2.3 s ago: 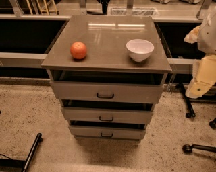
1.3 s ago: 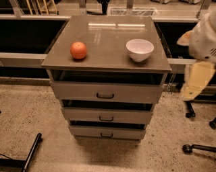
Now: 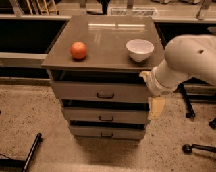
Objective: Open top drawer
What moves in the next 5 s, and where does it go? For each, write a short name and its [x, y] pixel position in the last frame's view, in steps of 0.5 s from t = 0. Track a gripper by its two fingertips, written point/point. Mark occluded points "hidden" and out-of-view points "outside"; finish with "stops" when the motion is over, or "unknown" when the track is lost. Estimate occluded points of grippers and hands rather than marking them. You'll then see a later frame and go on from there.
robot gripper: [140, 75]/[151, 118] [138, 76]/[146, 116] [137, 78]/[142, 113] [138, 77]/[142, 111] [139, 77]/[141, 111] [141, 80]/[142, 109] [142, 81]/[143, 109] [141, 83]/[141, 108] [140, 86]/[141, 110] [139, 88]/[141, 110] [139, 88]/[141, 106]

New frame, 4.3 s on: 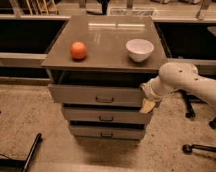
gray top drawer with black handle: [106, 90] [106, 91] [106, 91] [105, 92] [105, 94] [105, 93] [105, 93] [105, 94] [105, 96] [105, 97] [105, 98]
robot gripper: [139, 87]/[142, 112] [139, 88]/[141, 107] [138, 88]/[140, 103] [138, 90]/[140, 103] [138, 92]/[142, 112] [139, 84]/[144, 116] [139, 86]/[144, 117] [138, 92]/[142, 114] [137, 97]/[140, 108] [137, 99]/[141, 110] [137, 100]/[141, 112]

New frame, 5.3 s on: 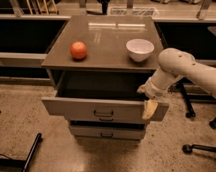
gray top drawer with black handle: [105, 98] [105, 98] [105, 99] [104, 104] [104, 106] [104, 106] [104, 106] [104, 106] [104, 107] [103, 109] [103, 111]
robot gripper: [137, 91]/[144, 118] [138, 96]/[146, 122] [136, 102]/[144, 125] [137, 109]/[144, 127] [138, 107]/[144, 119] [139, 105]/[144, 111] [142, 107]/[145, 110] [139, 114]/[143, 116] [138, 118]/[142, 120] [138, 121]/[142, 123] [139, 123]/[143, 125]

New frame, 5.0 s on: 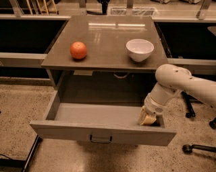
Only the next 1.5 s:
gray top drawer with black handle: [103, 111] [103, 112] [102, 114] [102, 115]
robot gripper: [139, 123]/[143, 125] [142, 119]/[146, 121] [145, 114]/[149, 117] [147, 111]/[151, 114]

